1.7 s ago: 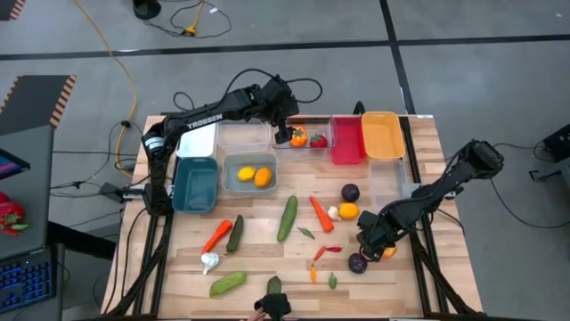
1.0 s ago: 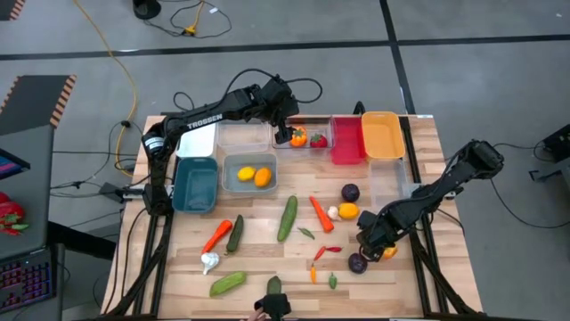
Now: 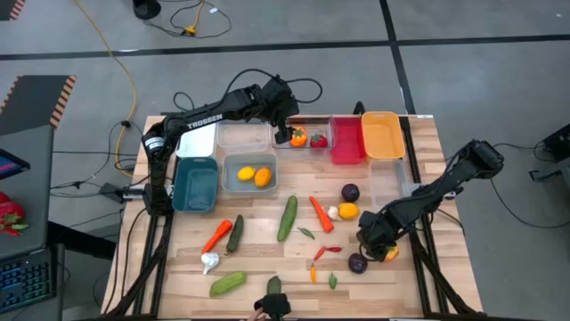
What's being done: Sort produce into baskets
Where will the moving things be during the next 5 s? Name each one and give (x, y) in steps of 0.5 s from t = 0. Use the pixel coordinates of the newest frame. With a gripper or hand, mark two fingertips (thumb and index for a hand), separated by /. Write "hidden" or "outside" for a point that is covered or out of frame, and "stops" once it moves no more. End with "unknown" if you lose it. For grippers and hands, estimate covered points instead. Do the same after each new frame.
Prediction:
red-orange tomato: (389, 252) hidden hidden hidden hidden hidden (330, 185) (324, 143) (321, 116) (322, 117) (319, 124)
human hand: (265, 315)/(262, 308) (265, 315)/(262, 308) (265, 315)/(262, 308) (264, 316)/(261, 309) (256, 319)/(253, 316) outside outside outside outside outside outside
robot's left gripper: (290, 109)/(295, 129) (290, 109)/(295, 129) (290, 109)/(295, 130) (290, 110)/(295, 130) (285, 110)/(289, 130) (266, 111)/(271, 132) (246, 119)/(251, 141) (240, 155)/(244, 176) (246, 181)/(249, 201) (251, 187)/(253, 209) (251, 186)/(253, 208)
robot's right gripper: (377, 251)/(386, 231) (382, 257)/(392, 237) (381, 257)/(390, 237) (382, 257)/(389, 238) (377, 254)/(384, 238) (361, 245)/(367, 228) (328, 194)/(334, 177) (312, 142)/(321, 125) (318, 124)/(328, 110) (317, 123)/(329, 108) (313, 130)/(325, 114)

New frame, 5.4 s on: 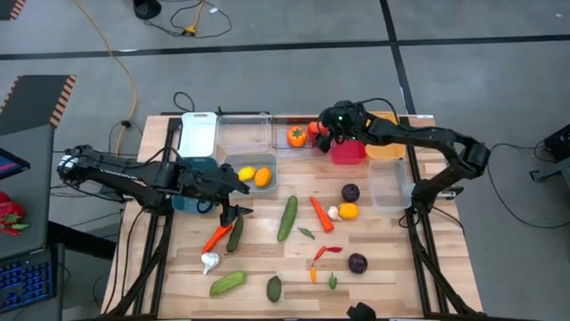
dark green cucumber: (235, 234) (235, 234) hidden hidden hidden (247, 233) (262, 207) (278, 176) (276, 138) (261, 119) (257, 128)
robot's left gripper: (250, 190)/(253, 211) (237, 212)/(244, 229) (228, 240)/(242, 253) (227, 242)/(241, 254) (232, 240)/(240, 247) (237, 244)/(243, 249) (256, 236)/(260, 241) (280, 184)/(283, 189) (275, 143)/(280, 148) (252, 120)/(258, 124) (244, 121)/(253, 127)
robot's right gripper: (312, 134)/(323, 117) (316, 124)/(328, 107) (315, 128)/(327, 109) (309, 144)/(318, 123) (305, 164)/(311, 140) (324, 177)/(327, 153) (338, 179)/(341, 155) (334, 182)/(336, 159) (336, 181)/(338, 157) (335, 181)/(339, 158) (333, 190)/(337, 169)

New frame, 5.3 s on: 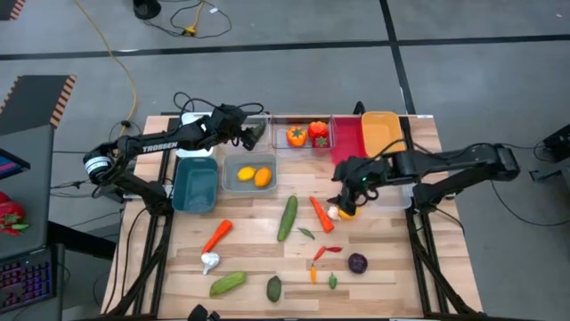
orange carrot: (322, 215) (322, 215) (323, 215) (328, 213) (328, 213) (329, 212) (331, 211) (334, 205) (340, 182) (348, 149) (349, 140)
robot's right gripper: (327, 202)/(331, 182) (320, 217)/(326, 198) (319, 222)/(325, 203) (320, 219)/(324, 207) (319, 212)/(321, 209) (319, 211)/(321, 207) (318, 215)/(322, 205) (321, 212)/(322, 209) (320, 191)/(321, 187) (334, 143)/(338, 139) (341, 136)/(345, 133)

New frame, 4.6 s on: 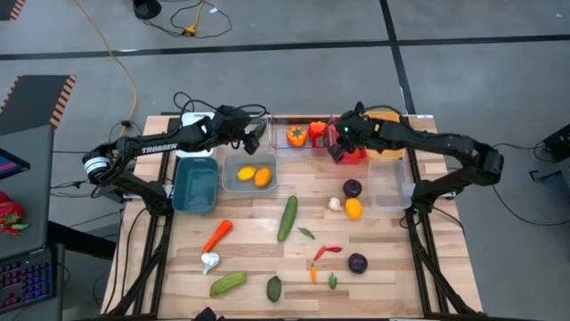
orange carrot: (217, 235) (217, 235) (217, 235) (217, 235) (216, 236) (211, 241) (211, 241) (229, 231) (277, 195) (307, 175) (313, 170)
robot's left gripper: (249, 121)/(258, 130) (250, 126)/(257, 137) (240, 161)/(245, 175) (230, 204)/(234, 217) (229, 216)/(234, 229) (224, 223)/(229, 235) (223, 226)/(227, 236) (236, 225)/(239, 234) (288, 182)/(291, 192) (314, 162)/(318, 173) (319, 158)/(323, 169)
robot's right gripper: (337, 139)/(341, 136) (341, 137)/(345, 134) (341, 136)/(346, 133) (339, 138)/(348, 131) (339, 138)/(348, 132) (339, 138)/(348, 132) (339, 138)/(348, 131) (340, 134)/(348, 126) (334, 166)/(337, 154) (322, 183)/(322, 169) (313, 182)/(312, 167)

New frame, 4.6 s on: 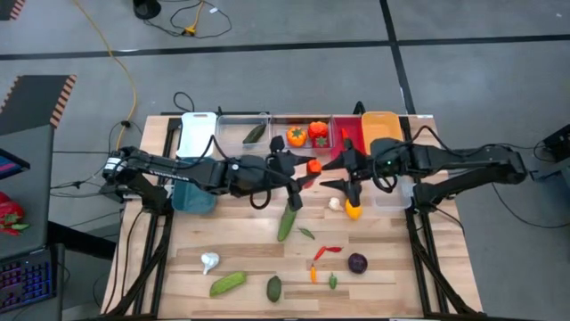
orange carrot: (312, 172) (313, 169) (315, 167) (322, 154) (336, 130) (346, 119) (346, 128) (346, 133) (346, 135) (346, 135) hidden
robot's left gripper: (316, 159)/(320, 171) (319, 157)/(323, 169) (319, 156)/(323, 168) (310, 140)/(320, 159) (299, 150)/(306, 170) (289, 177)/(292, 197) (283, 183)/(285, 203) (281, 181)/(284, 201) (264, 200)/(269, 216) (245, 236)/(251, 253) (232, 264)/(237, 281)
robot's right gripper: (320, 183)/(319, 169) (312, 182)/(311, 168) (309, 179)/(309, 173) (310, 168)/(311, 161) (337, 135)/(341, 130) (348, 128)/(352, 124) (345, 136)/(351, 131) (345, 138)/(353, 131) (346, 139)/(353, 132) (345, 140)/(353, 132) (338, 148)/(344, 139)

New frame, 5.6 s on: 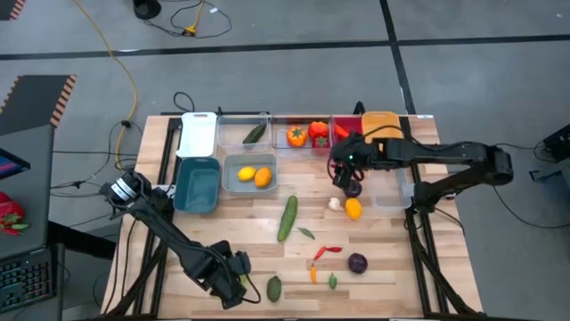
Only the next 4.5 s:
light green gourd: (228, 284) hidden (222, 280) (230, 262) (225, 221) (198, 192) (184, 191) hidden hidden (199, 188)
robot's left gripper: (234, 268)/(238, 286) (234, 267)/(240, 284) (235, 269)/(239, 282) (249, 263)/(250, 274) (243, 214)/(243, 225) (216, 187)/(217, 197) (201, 182)/(204, 194) (199, 178)/(205, 193) (212, 172)/(221, 185) (220, 171)/(229, 183)
robot's right gripper: (330, 166)/(334, 155) (326, 182)/(329, 170) (324, 189)/(325, 177) (324, 189)/(325, 177) (324, 189)/(325, 177) (324, 189)/(325, 177) (323, 189)/(325, 177) (316, 194)/(316, 181) (311, 192)/(310, 179) (311, 195)/(310, 176)

